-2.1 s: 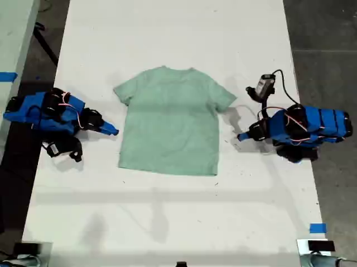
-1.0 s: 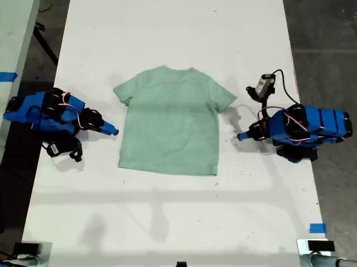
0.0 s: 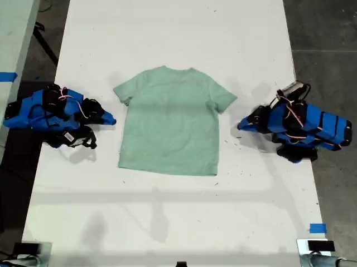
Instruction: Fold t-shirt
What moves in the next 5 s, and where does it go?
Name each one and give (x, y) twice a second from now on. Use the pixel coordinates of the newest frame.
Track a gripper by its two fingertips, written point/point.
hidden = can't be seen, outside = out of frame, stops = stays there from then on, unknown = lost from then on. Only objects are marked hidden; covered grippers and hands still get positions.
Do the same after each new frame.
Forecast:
mint green t-shirt: (172, 120) (172, 120) (172, 120) (172, 120) (172, 120) (172, 120) (177, 119) (179, 119) (174, 120) stops
robot's left gripper: (113, 124)/(114, 124) (110, 116)/(111, 116) (108, 102)/(111, 101) (104, 83)/(116, 80) (104, 79)/(120, 76) (110, 80)/(125, 78) (109, 80)/(124, 78) (108, 82)/(123, 79) (108, 82)/(123, 79) (108, 82)/(123, 80) (111, 84)/(126, 82)
robot's right gripper: (240, 128)/(240, 127) (237, 116)/(237, 116) (240, 103)/(240, 102) (248, 92)/(238, 88) (247, 93)/(231, 87) (242, 98)/(226, 94) (238, 94)/(237, 93) (234, 83)/(233, 83) (196, 80)/(196, 79) (188, 92)/(180, 90) (207, 78)/(194, 75)

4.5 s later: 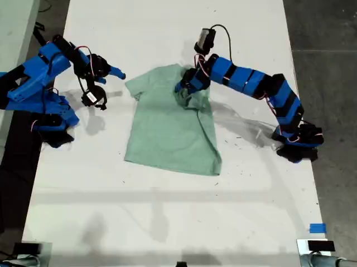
mint green t-shirt: (173, 121) (173, 121) (172, 120) (168, 117) (164, 114) (161, 111) (163, 112) stops
robot's left gripper: (108, 82)/(123, 80) (111, 84)/(126, 82) (123, 86)/(138, 84) (127, 85)/(131, 85) (121, 69)/(121, 69) (154, 69)/(154, 69) (169, 75)/(178, 74) (148, 82)/(159, 85) (128, 113)/(139, 116) (129, 117)/(139, 120) (129, 117)/(139, 120)
robot's right gripper: (188, 92)/(180, 90) (207, 78)/(194, 75) (213, 97)/(202, 96) (220, 100)/(210, 98) (225, 101)/(217, 100) (230, 105)/(223, 103) (231, 111)/(225, 109) (229, 113)/(222, 112) (216, 128)/(202, 129) (208, 137)/(200, 138) (202, 129)/(201, 129)

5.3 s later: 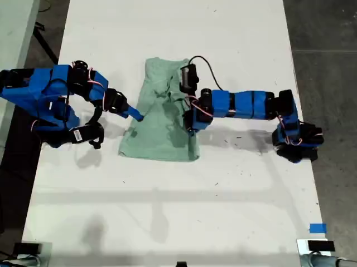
robot's left gripper: (129, 117)/(139, 120) (129, 117)/(139, 120) (124, 120)/(134, 123) (120, 129)/(131, 131) (120, 134)/(121, 134) (136, 130)/(137, 130) (157, 142)/(157, 142) (144, 137)/(157, 143) (124, 140)/(138, 147) (131, 145)/(144, 150) (136, 148)/(146, 152)
robot's right gripper: (193, 132)/(193, 132) (178, 138)/(170, 138) (184, 123)/(172, 123) (188, 122)/(177, 122) (191, 122)/(184, 123) (193, 122)/(189, 122) (197, 121)/(194, 121) (197, 120)/(193, 120) (201, 139)/(188, 141) (195, 149)/(182, 151) (193, 153)/(182, 155)

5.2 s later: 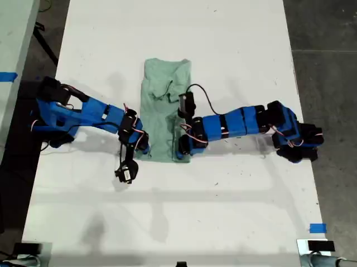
mint green t-shirt: (165, 111) (165, 111) (161, 122) (158, 125) (157, 116) (157, 107) (158, 102) (158, 99) (157, 98) stops
robot's left gripper: (139, 152)/(145, 154) (143, 154)/(144, 154) (142, 164)/(143, 164) (140, 174)/(140, 175) (143, 134)/(144, 134) (139, 90)/(140, 90) (133, 91)/(134, 91) (132, 85)/(143, 85) (108, 66)/(120, 62) (99, 82)/(108, 78) (114, 110)/(119, 107)
robot's right gripper: (191, 154)/(182, 155) (187, 154)/(185, 154) (189, 158)/(188, 158) (185, 167)/(184, 168) (173, 131)/(171, 131) (168, 97)/(167, 97) (166, 76)/(165, 76) (172, 76)/(161, 72) (198, 62)/(191, 59) (225, 74)/(223, 74) (240, 122)/(240, 122)

